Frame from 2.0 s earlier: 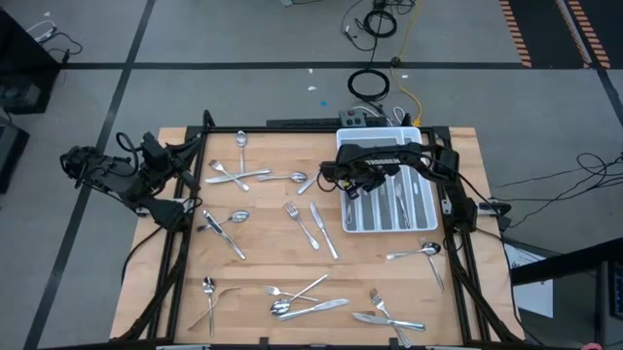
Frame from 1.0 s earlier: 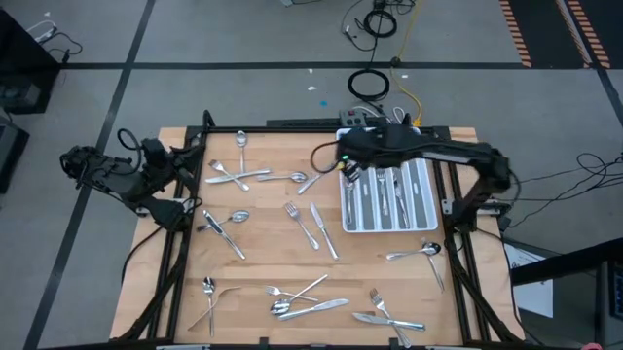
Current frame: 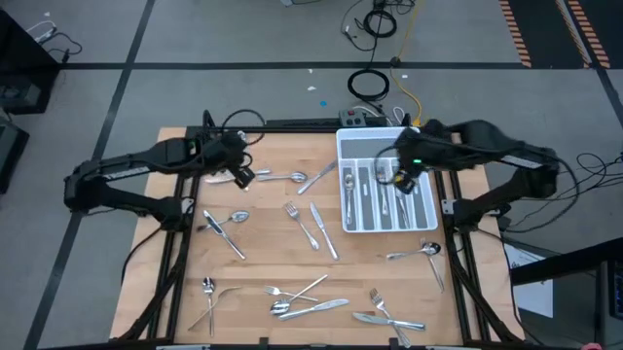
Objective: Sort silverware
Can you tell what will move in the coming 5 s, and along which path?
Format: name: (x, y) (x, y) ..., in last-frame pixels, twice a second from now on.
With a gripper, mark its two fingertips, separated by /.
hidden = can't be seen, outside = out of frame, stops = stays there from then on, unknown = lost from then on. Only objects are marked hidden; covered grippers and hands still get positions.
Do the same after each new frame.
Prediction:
robot's left gripper: (245, 154)/(245, 155) (250, 158)/(251, 160) (253, 166)/(255, 176) (243, 167)/(246, 177) (243, 169)/(246, 179) (243, 176)/(244, 179) (245, 176)/(245, 177) (253, 166)/(253, 166) (270, 154)/(270, 154) (247, 159)/(250, 165) (243, 170)/(246, 178)
robot's right gripper: (401, 160)/(405, 154) (430, 164)/(433, 159) (429, 178)/(432, 173) (432, 176)/(435, 171) (432, 176)/(435, 171) (432, 176)/(435, 171) (431, 176)/(433, 171) (431, 173)/(433, 168) (432, 167)/(435, 162) (430, 169)/(434, 161) (429, 172)/(435, 161)

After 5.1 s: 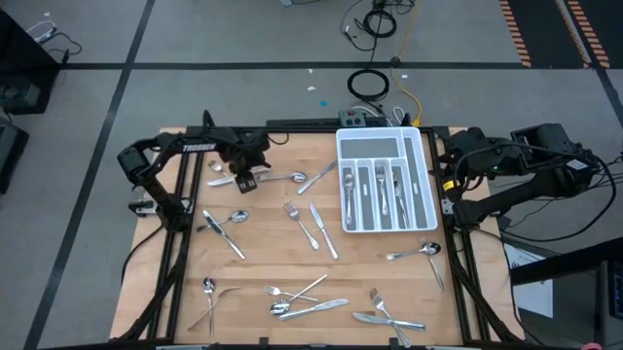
silver table knife: (239, 177) (238, 178) (237, 179) (244, 176) (285, 146) (330, 127) (367, 141) (382, 163) (391, 176) (394, 184) (397, 191)
robot's left gripper: (241, 171)/(244, 180) (238, 177)/(240, 183) (239, 178)/(240, 180) (244, 175)/(245, 177) (284, 146)/(285, 149) (325, 124)/(325, 127) (364, 133)/(363, 135) (389, 161)/(388, 162) (400, 179)/(398, 180) (399, 186)/(397, 187) (400, 189)/(398, 190)
robot's right gripper: (429, 172)/(435, 161) (428, 172)/(435, 161) (427, 171)/(434, 161) (427, 168)/(434, 157) (429, 163)/(437, 153) (429, 162)/(437, 152) (429, 161)/(437, 151) (429, 161)/(437, 151) (427, 160)/(435, 150) (425, 158)/(433, 148) (422, 157)/(429, 147)

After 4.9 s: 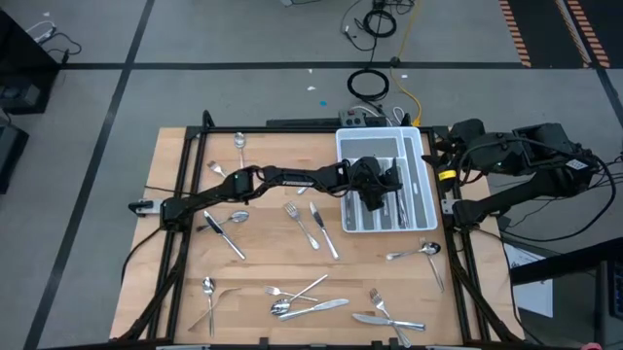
robot's left gripper: (400, 188)/(398, 188) (397, 196)/(396, 197) (399, 192)/(395, 195) (410, 149)/(407, 153) (289, 90)/(293, 97) (221, 114)/(227, 118) (225, 190)/(227, 195) (228, 230)/(232, 234) (224, 269)/(229, 273) (226, 289)/(231, 293) (225, 288)/(229, 293)
robot's right gripper: (422, 157)/(429, 147) (421, 157)/(429, 147) (420, 158)/(428, 148) (421, 160)/(429, 150) (419, 160)/(427, 151) (408, 165)/(416, 155) (404, 166)/(412, 156) stops

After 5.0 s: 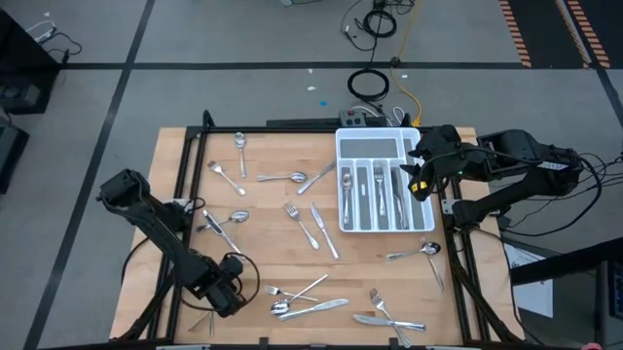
silver fork: (213, 305) (215, 310) (241, 278) (288, 240) (335, 202) (382, 164) (380, 175) (379, 185) (379, 193) (379, 196) (380, 199)
robot's left gripper: (225, 288)/(229, 293) (230, 290)/(230, 290) (248, 247)/(248, 248) (296, 167)/(296, 168) (355, 149)/(355, 149) (388, 152)/(388, 152) (390, 161)/(390, 162) (387, 169)/(387, 169) (383, 173)/(384, 174) (381, 168)/(383, 173) (383, 154)/(386, 161)
robot's right gripper: (401, 166)/(408, 155) (401, 166)/(408, 154) (401, 166)/(408, 154) (412, 159)/(420, 147) (414, 155)/(422, 143) stops

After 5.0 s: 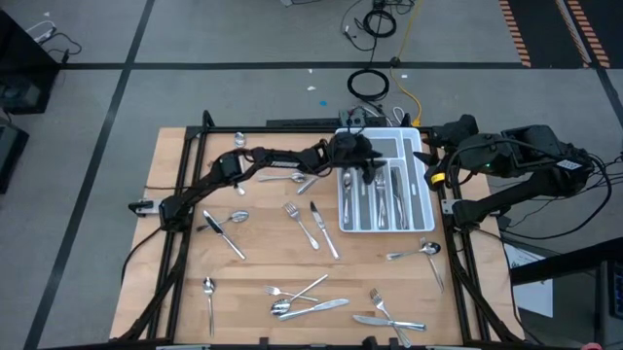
silver fork: (301, 224) (301, 224) (301, 224) (301, 224) (301, 224) (301, 224) (301, 224) (301, 223) (301, 220) (299, 216) (305, 210)
silver table knife: (324, 230) (324, 230) (324, 230) (324, 230) (324, 230) (324, 230) (324, 230) (326, 229) (334, 223) (340, 219) (340, 220)
robot's left gripper: (383, 154)/(386, 161) (357, 159)/(356, 169) (294, 182)/(293, 192) (258, 168)/(261, 179) (236, 166)/(238, 178) (228, 169)/(230, 180) (223, 168)/(225, 180) (219, 166)/(220, 178) stops
robot's right gripper: (414, 153)/(422, 142) (414, 153)/(422, 142) (388, 168)/(396, 157) (317, 181)/(324, 172) (295, 202)/(301, 193) (294, 212)/(299, 202) (293, 222)/(297, 206) (288, 220)/(294, 203) (300, 212)/(306, 202) (302, 212)/(302, 211) (280, 195)/(280, 195)

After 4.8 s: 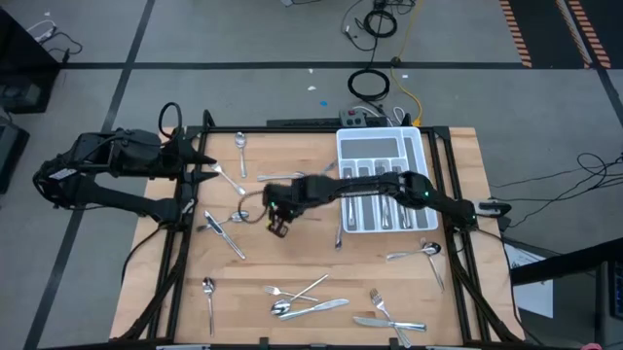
silver fork: (293, 214) (323, 204) (352, 193) (382, 183) (384, 186) (384, 188) (383, 191) stops
robot's left gripper: (218, 161)/(219, 173) (217, 158)/(220, 170) (225, 145)/(228, 157) (249, 149)/(253, 161) (265, 154)/(270, 165) (268, 154)/(272, 166) (269, 153)/(273, 165) (270, 152)/(274, 163) (270, 152)/(274, 163) (270, 152)/(275, 163) (293, 153)/(300, 161)
robot's right gripper: (280, 212)/(280, 212) (321, 155)/(321, 155) (368, 154)/(368, 154) (376, 174)/(376, 174) (382, 177)/(382, 177) (380, 179)/(380, 179) (378, 183)/(378, 183) (379, 183)/(380, 183) (378, 179)/(380, 181) (372, 167)/(374, 167) (398, 142)/(404, 139)

